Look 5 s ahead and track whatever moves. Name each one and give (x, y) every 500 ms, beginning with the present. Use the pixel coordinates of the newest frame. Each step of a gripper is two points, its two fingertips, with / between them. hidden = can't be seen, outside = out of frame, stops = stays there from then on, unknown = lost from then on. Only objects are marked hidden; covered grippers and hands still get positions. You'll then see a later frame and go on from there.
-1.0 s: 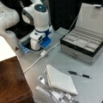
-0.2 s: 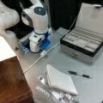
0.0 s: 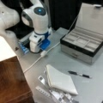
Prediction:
gripper: (43, 48)/(43, 48) (44, 50)/(44, 50) (45, 52)/(46, 52) (47, 52)/(47, 52) (46, 50)/(46, 50) (45, 44)/(45, 44) (49, 43)/(49, 43) (50, 42)/(50, 42) (48, 44)/(51, 41) (47, 45)/(54, 38) (50, 45)/(58, 37)

